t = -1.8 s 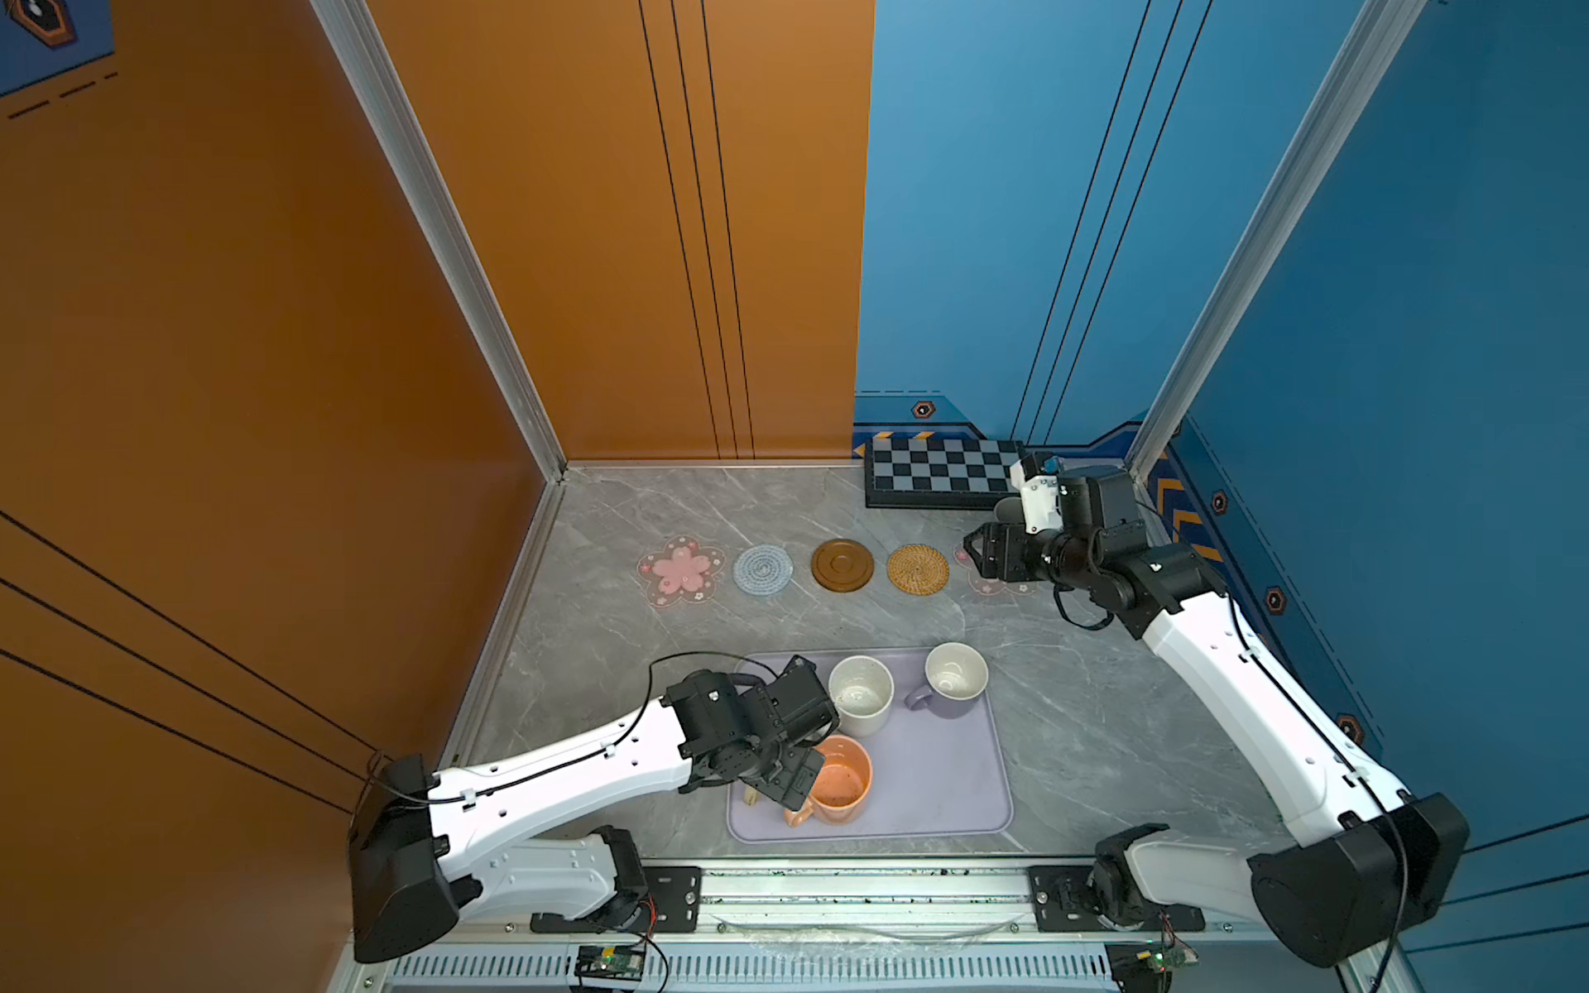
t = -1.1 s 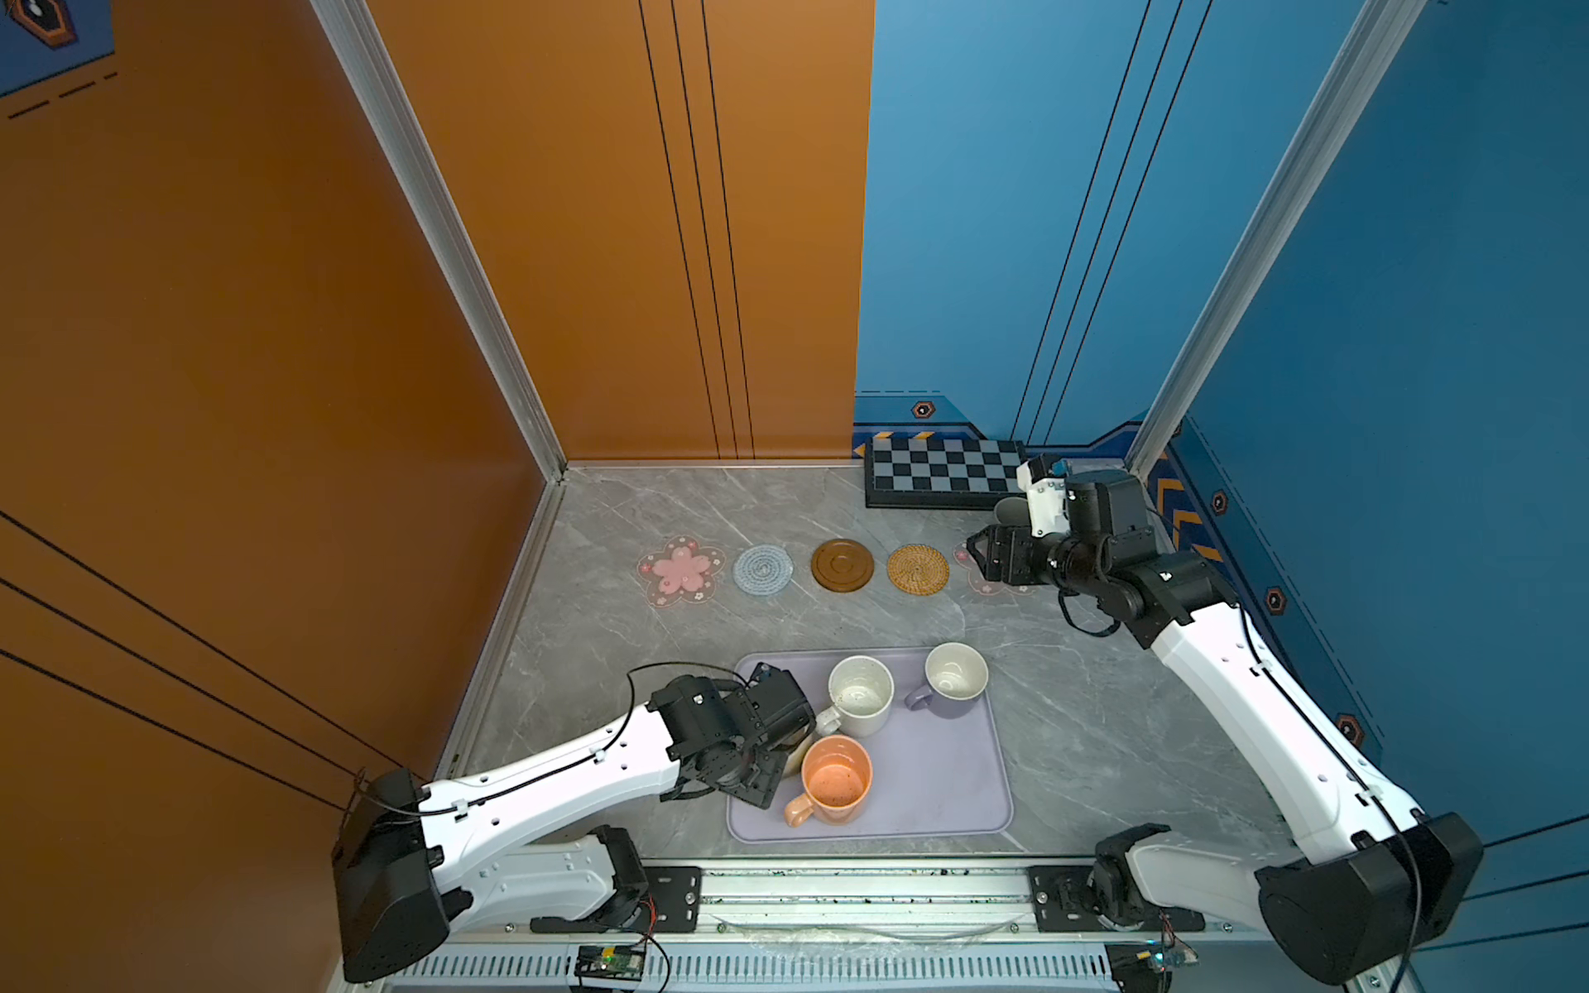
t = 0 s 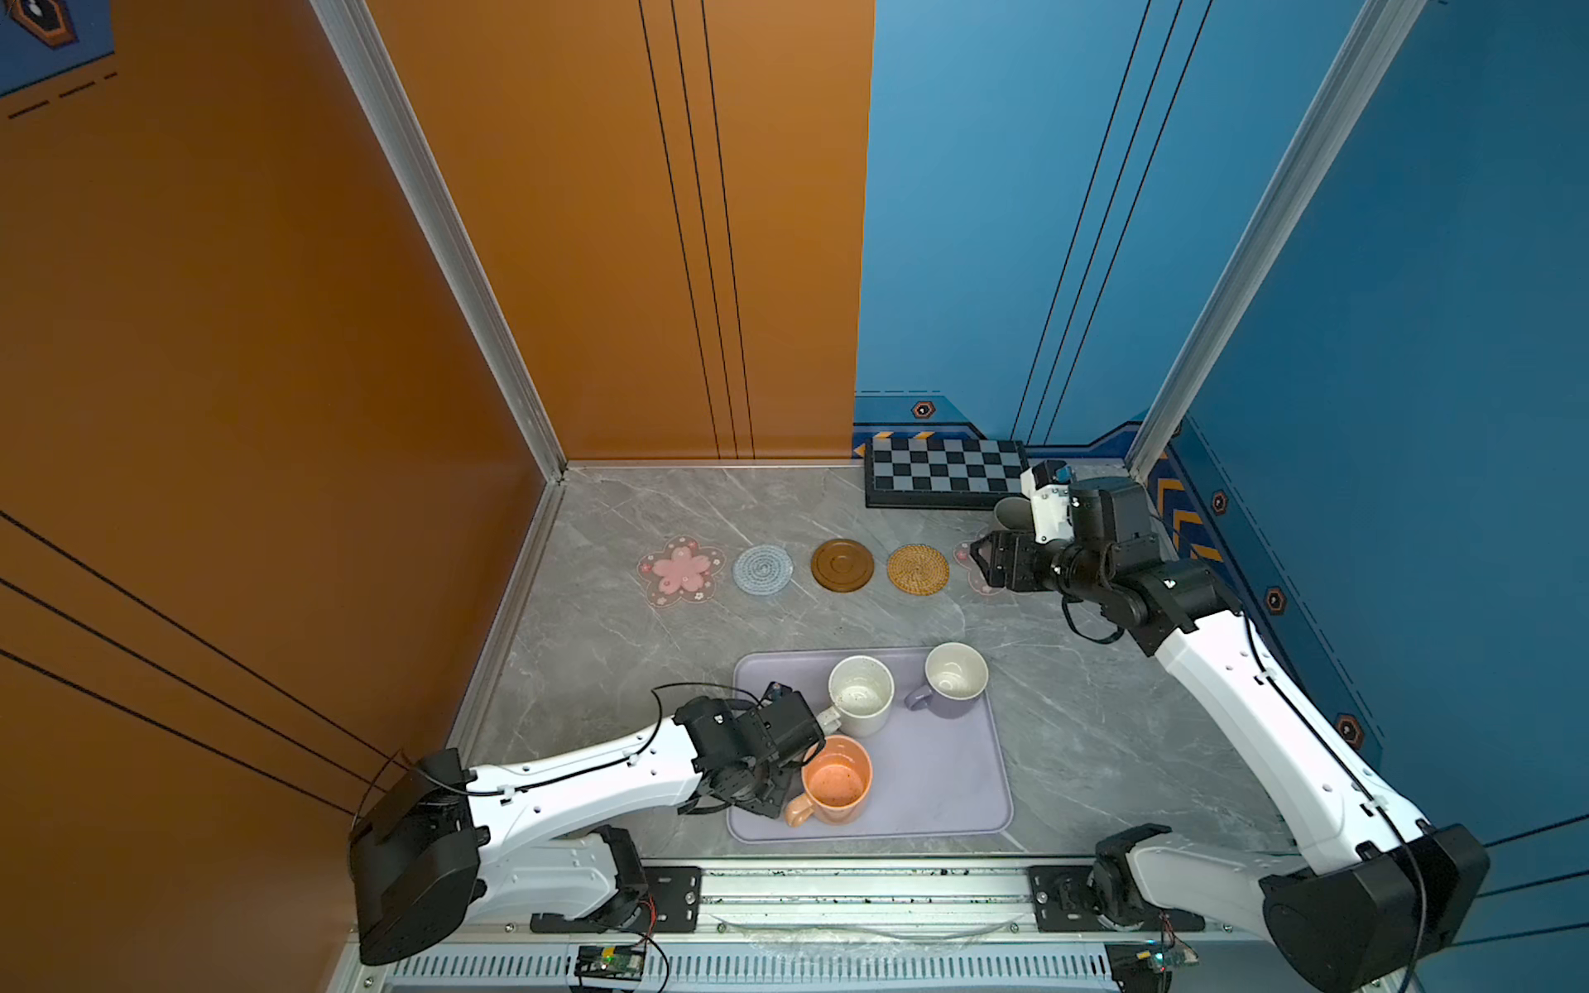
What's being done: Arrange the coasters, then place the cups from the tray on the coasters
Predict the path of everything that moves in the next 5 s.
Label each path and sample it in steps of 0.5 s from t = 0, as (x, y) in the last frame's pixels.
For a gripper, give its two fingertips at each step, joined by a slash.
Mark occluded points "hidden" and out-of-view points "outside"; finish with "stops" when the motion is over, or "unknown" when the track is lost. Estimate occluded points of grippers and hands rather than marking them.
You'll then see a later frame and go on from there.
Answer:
yellow mug: (785, 740) (785, 740) (780, 708) (742, 658) (711, 610) (697, 585) (683, 557) hidden hidden hidden hidden
robot's left gripper: (755, 786)/(765, 790) (753, 784)/(763, 787) (754, 747)/(765, 750) (724, 694)/(735, 695) (691, 661)/(703, 661) (688, 638)/(698, 638) (680, 600)/(690, 599) (676, 580)/(686, 579) stops

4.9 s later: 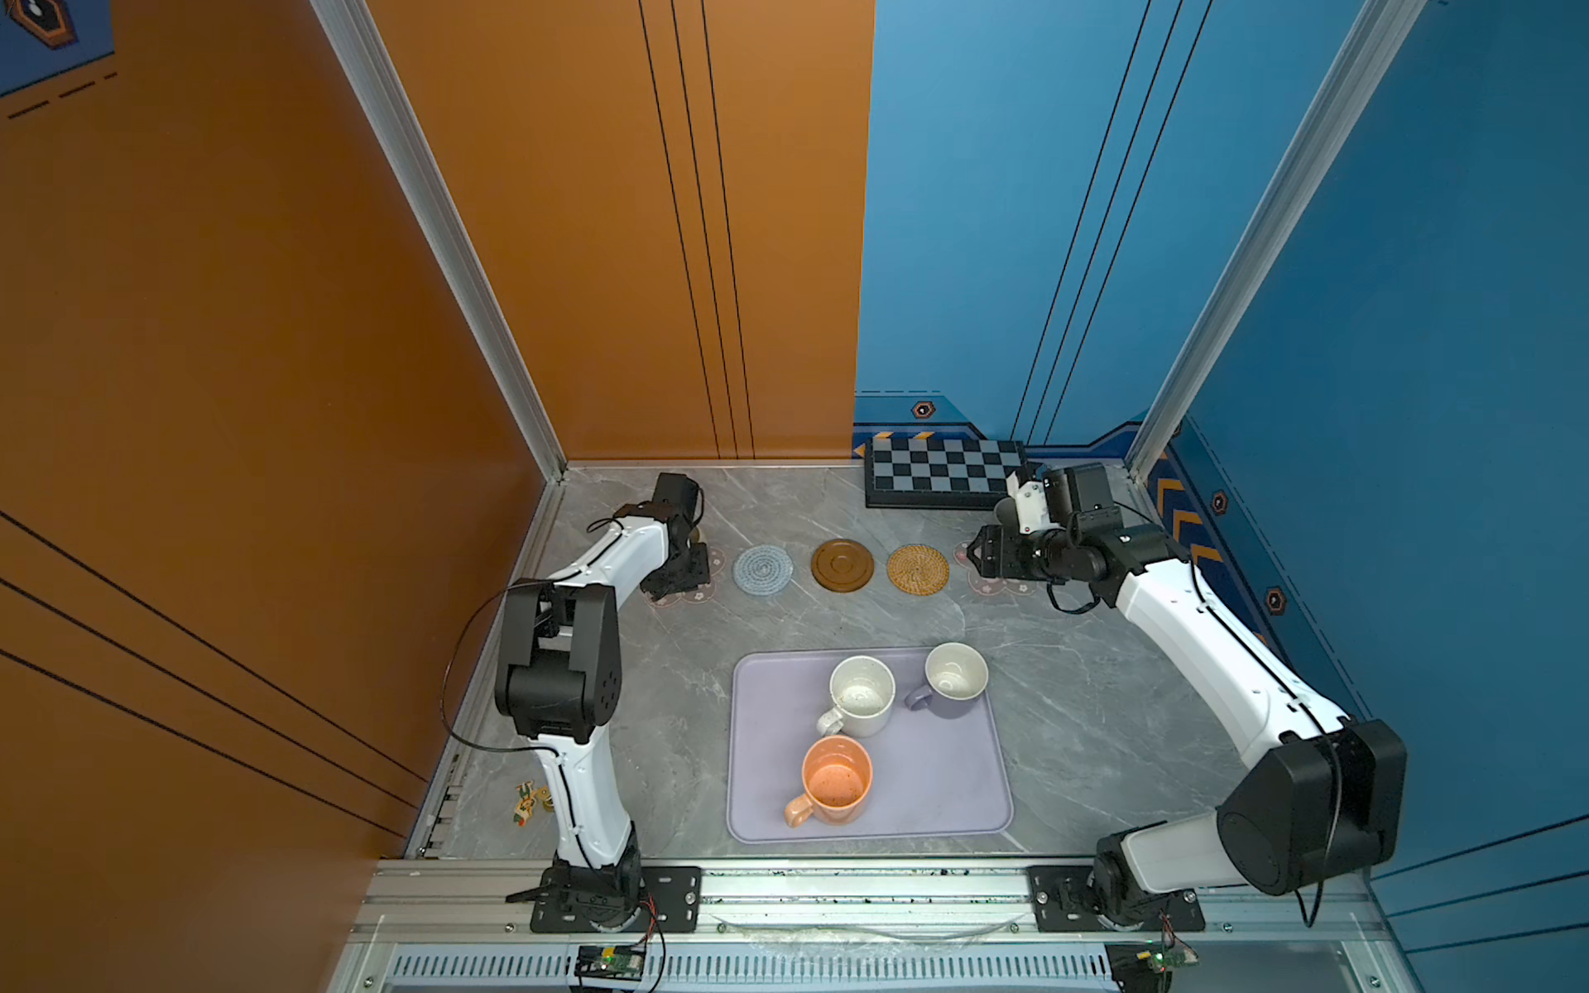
robot's left gripper: (677, 584)/(686, 582) (675, 588)/(684, 587) (657, 595)/(680, 591) (646, 596)/(675, 591) (686, 610)/(716, 610) (743, 653)/(773, 659) (793, 697)/(818, 709) (804, 717)/(828, 731) (817, 717)/(840, 730) (829, 716)/(852, 729) (845, 720)/(856, 726)
robot's right gripper: (969, 552)/(1013, 555) (968, 552)/(1013, 555) (971, 553)/(1016, 555) (974, 559)/(1021, 561) (993, 595)/(1043, 596) (997, 618)/(1048, 620) stops

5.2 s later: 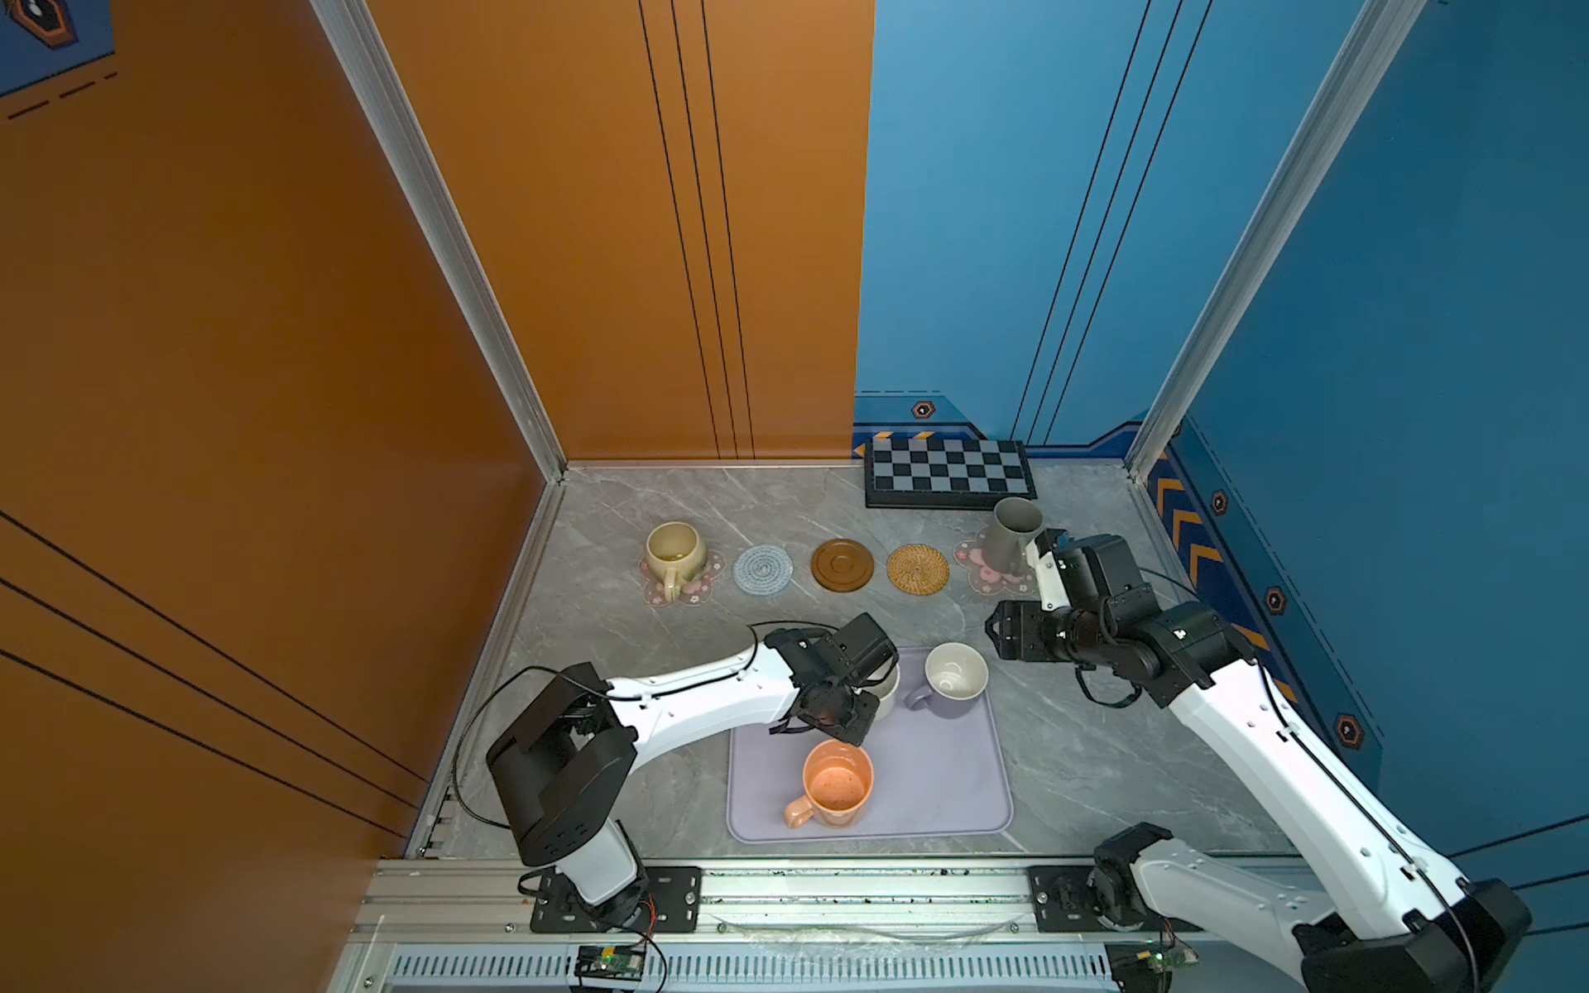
white mug: (866, 688) (866, 688) (866, 688) (865, 686) (846, 685) (822, 663) (800, 622) (780, 578) (765, 546) stops
robot's left gripper: (846, 720)/(856, 725) (845, 720)/(855, 725) (845, 719)/(855, 724) (844, 719)/(854, 724) (822, 722)/(832, 727) (798, 705)/(808, 710) (776, 655)/(786, 658) (766, 607)/(776, 609) (754, 574)/(764, 575) stops
robot's right gripper: (987, 627)/(1038, 629) (985, 626)/(1036, 628) (981, 625)/(1031, 627) (978, 625)/(1028, 626) (975, 624)/(1025, 626) (970, 621)/(1020, 622) (966, 614)/(1015, 615) (971, 606)/(1020, 607) stops

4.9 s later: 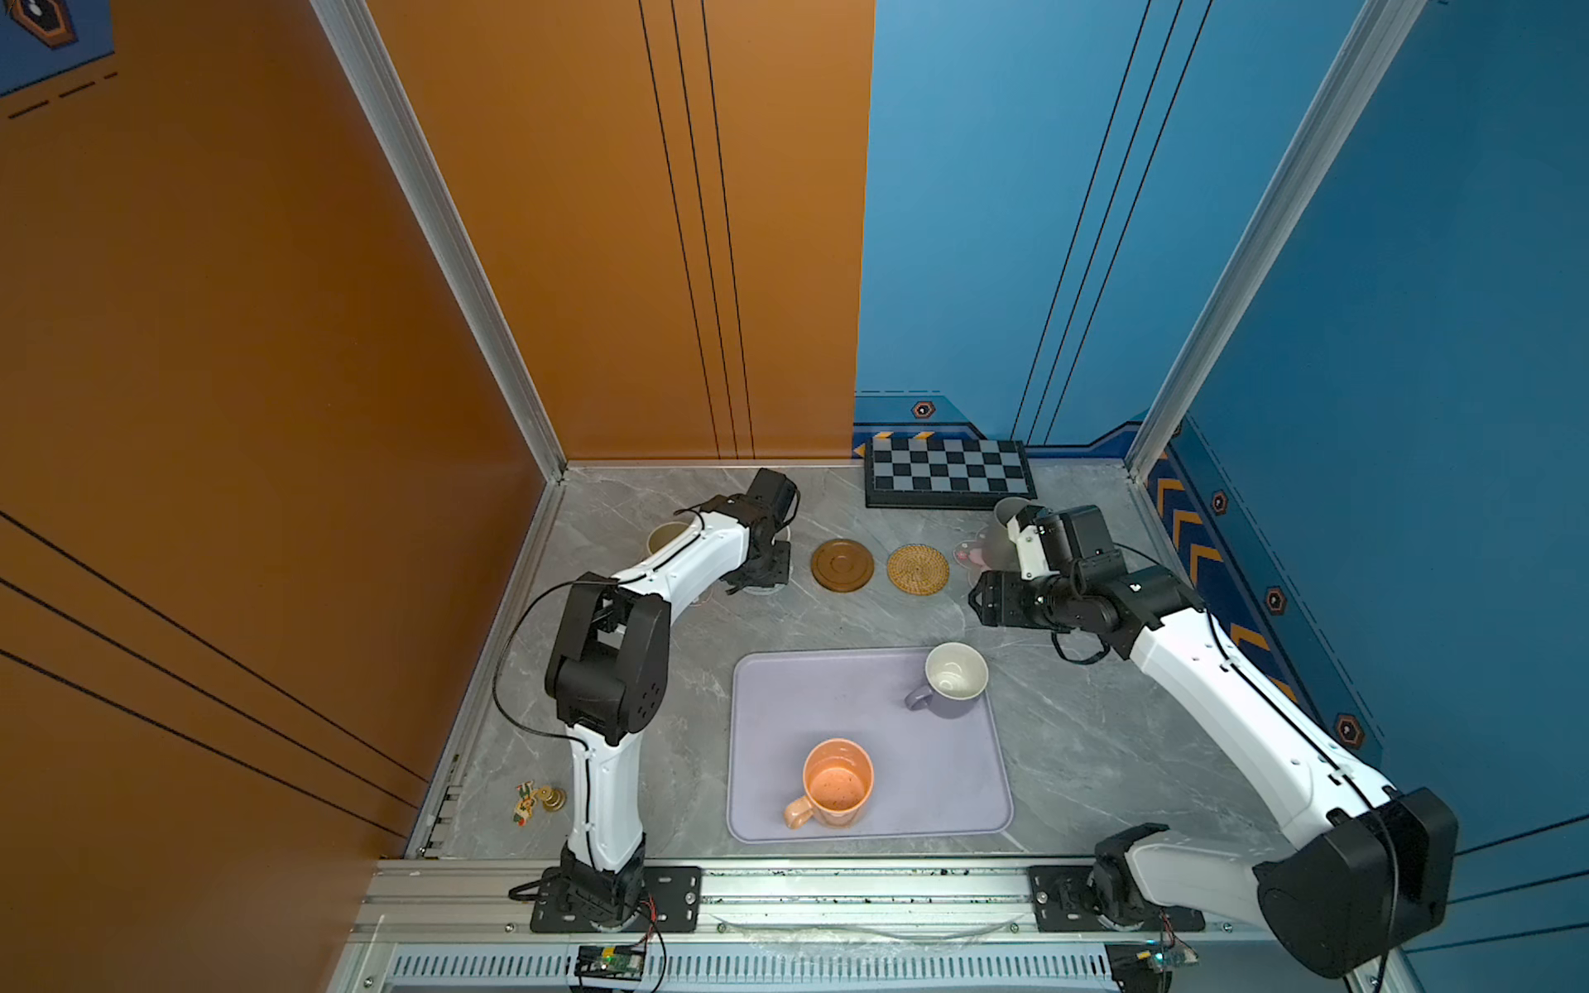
robot's left gripper: (755, 574)/(764, 575) (754, 578)/(763, 578) (748, 585)/(765, 584) (738, 583)/(763, 582) (725, 586)/(756, 587) (728, 614)/(760, 619) (738, 635)/(770, 644) (731, 643)/(763, 653) (727, 651)/(759, 660) stops
robot's right gripper: (971, 599)/(1017, 602) (970, 599)/(1017, 602) (971, 598)/(1017, 601) (968, 600)/(1015, 602) (944, 613)/(992, 612) (929, 634)/(979, 630) (928, 671)/(978, 668) (929, 703)/(980, 704) (903, 719)/(949, 728) (897, 710)/(939, 729) (889, 684)/(927, 710)

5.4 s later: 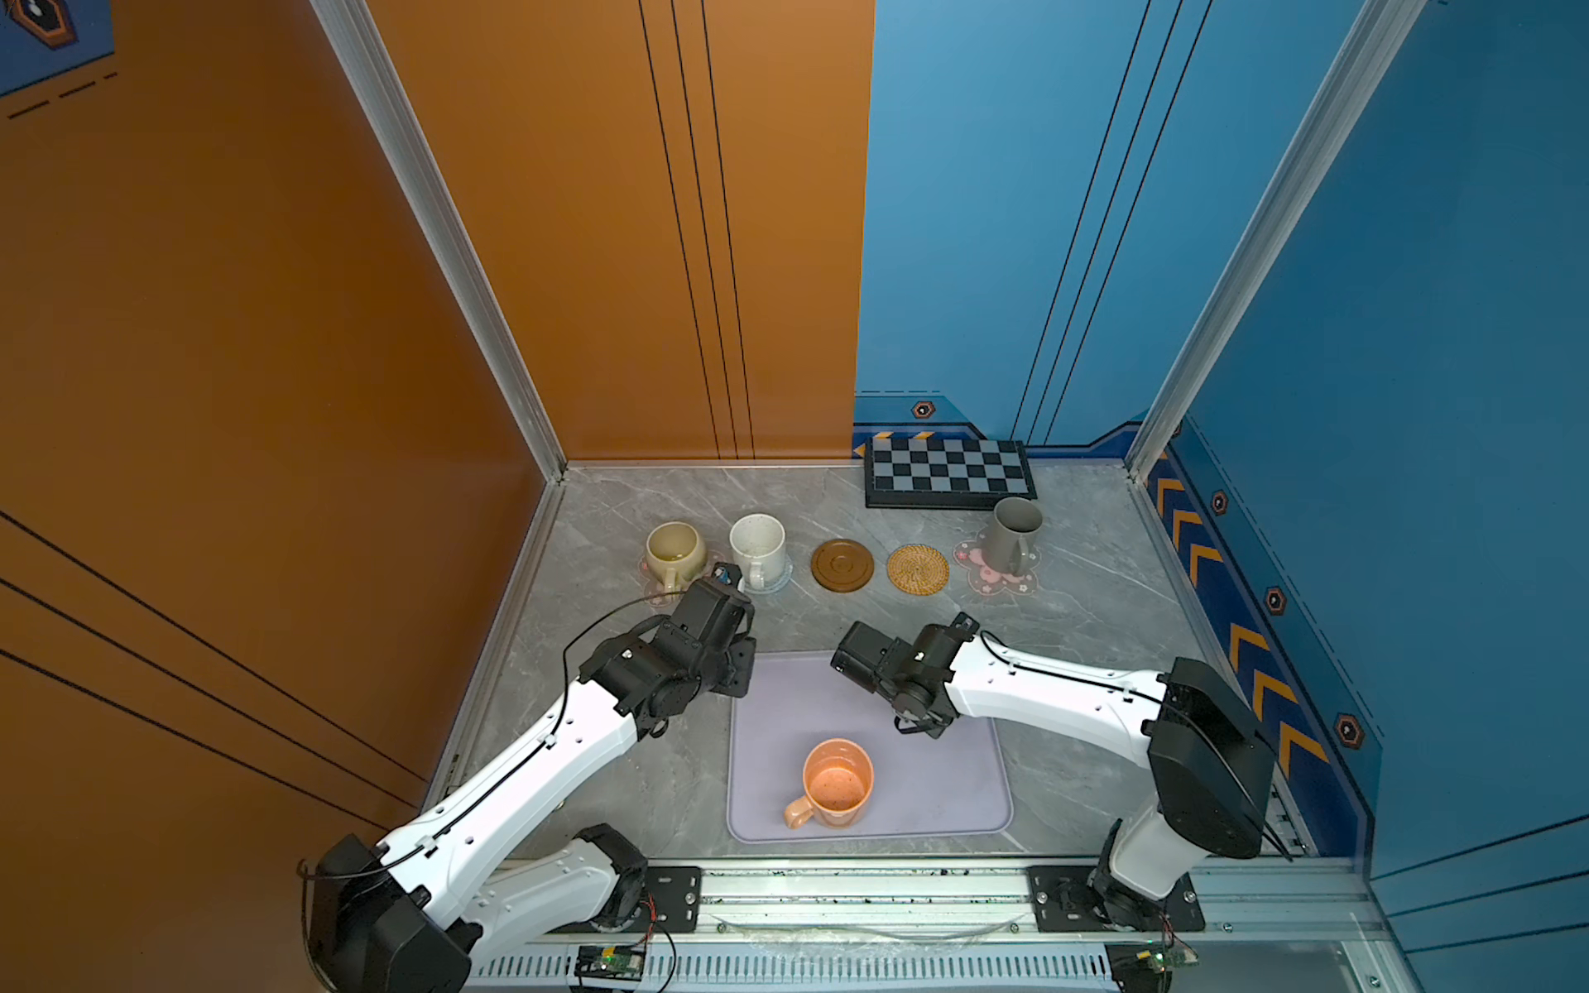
robot's right gripper: (900, 676)/(936, 705) (913, 689)/(946, 715) (927, 701)/(961, 722) (940, 712)/(978, 726) (954, 722)/(994, 732) (967, 721)/(1008, 730) (960, 735)/(1001, 740) (953, 739)/(993, 742) (952, 738)/(979, 740) (962, 741)/(975, 741) (965, 741)/(974, 741)

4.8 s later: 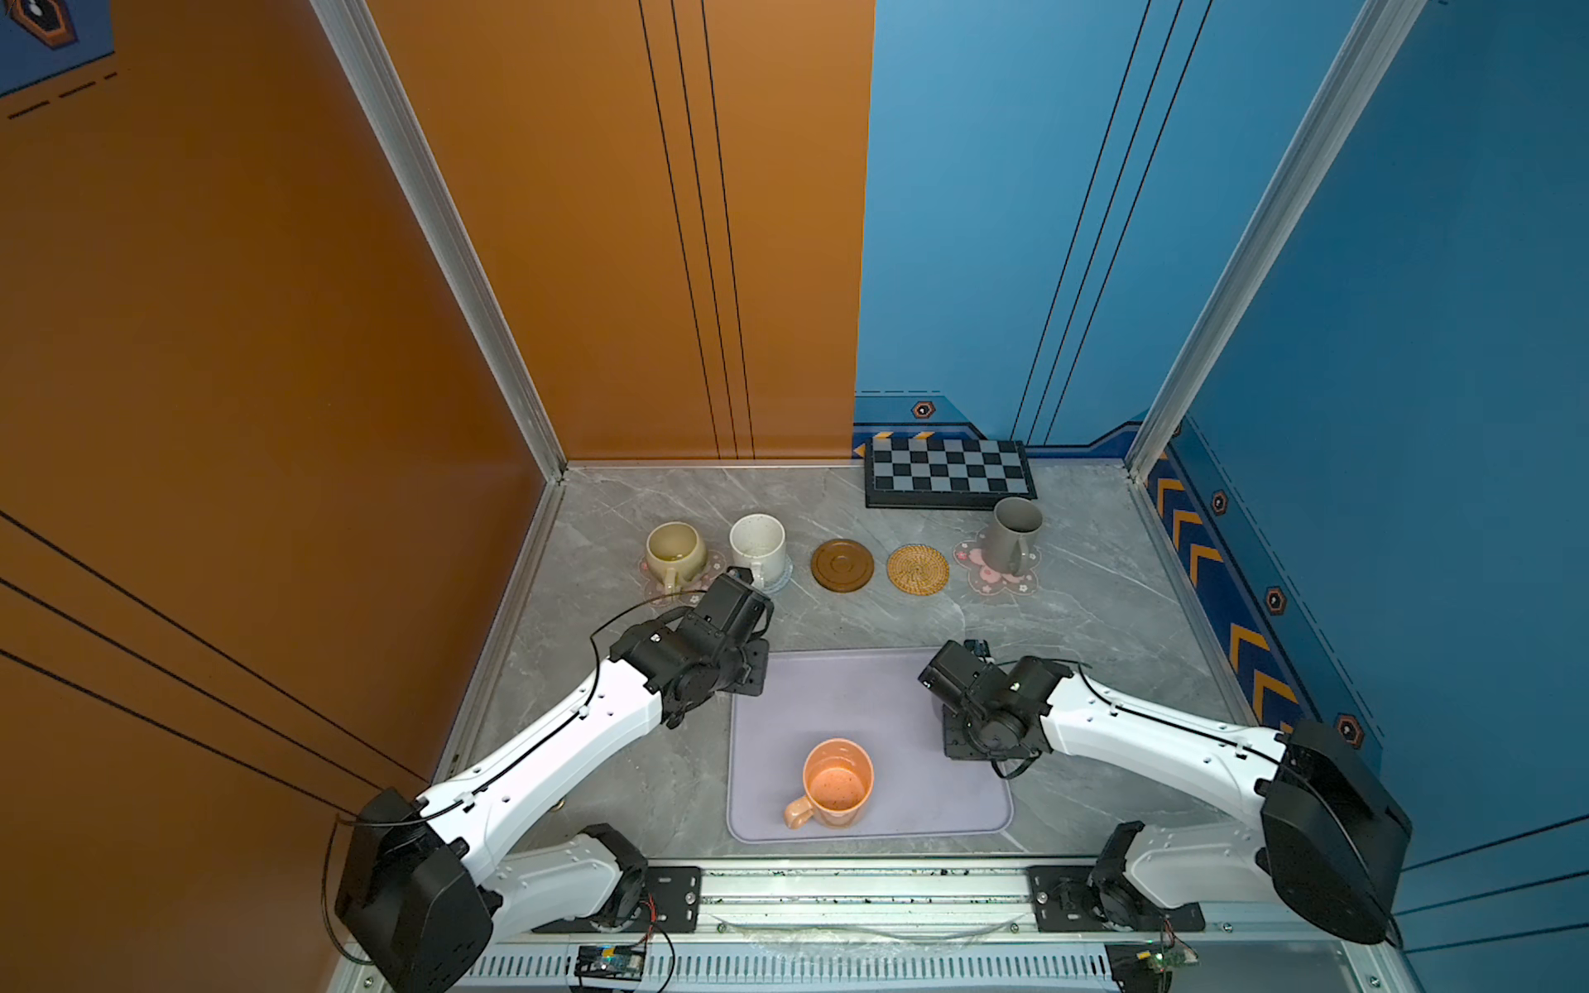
lavender mug: hidden (961, 695) (961, 690) (963, 673) (960, 649) (953, 619) (948, 589) (937, 560) (943, 546) (935, 544) (926, 544)
robot's left gripper: (731, 658)/(760, 663) (731, 659)/(761, 664) (734, 663)/(764, 668) (739, 653)/(768, 658) (735, 648)/(765, 653) (731, 649)/(760, 652) (738, 637)/(766, 640) (741, 634)/(768, 637) (748, 621)/(775, 624) stops
robot's right gripper: (964, 741)/(974, 741) (965, 741)/(974, 742) (965, 736)/(974, 736) (966, 725)/(976, 724) (967, 696)/(976, 695) (968, 666)/(977, 665) (955, 630)/(963, 629) (942, 599)/(951, 598) (944, 583)/(953, 583) (937, 578)/(945, 577) (930, 579)/(937, 578)

